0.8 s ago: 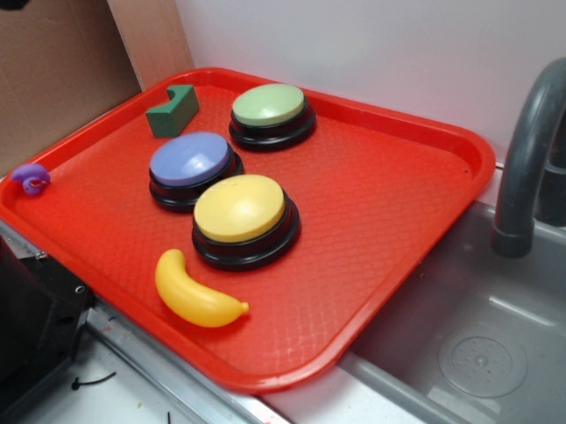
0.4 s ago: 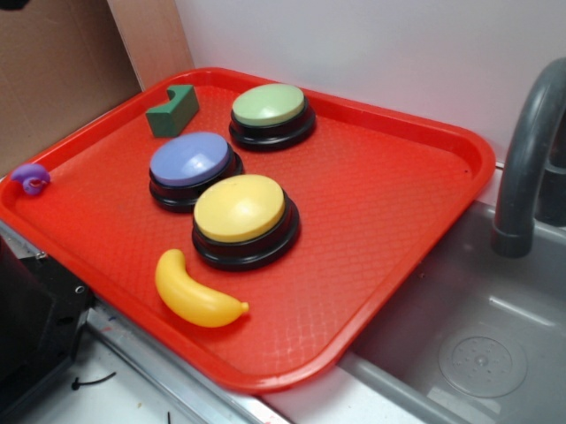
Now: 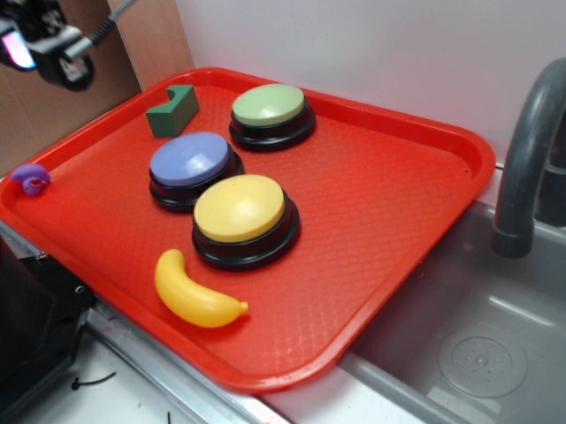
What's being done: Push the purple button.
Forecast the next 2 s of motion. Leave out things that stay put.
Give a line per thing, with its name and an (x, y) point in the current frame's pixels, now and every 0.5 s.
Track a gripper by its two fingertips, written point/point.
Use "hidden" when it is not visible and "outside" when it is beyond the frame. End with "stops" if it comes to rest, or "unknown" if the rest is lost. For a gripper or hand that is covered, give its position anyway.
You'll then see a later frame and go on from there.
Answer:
robot's right gripper: (55, 70)/(96, 88) (146, 129)/(181, 153) (177, 152)/(213, 177) (171, 148)/(209, 173) (123, 117)/(165, 141)

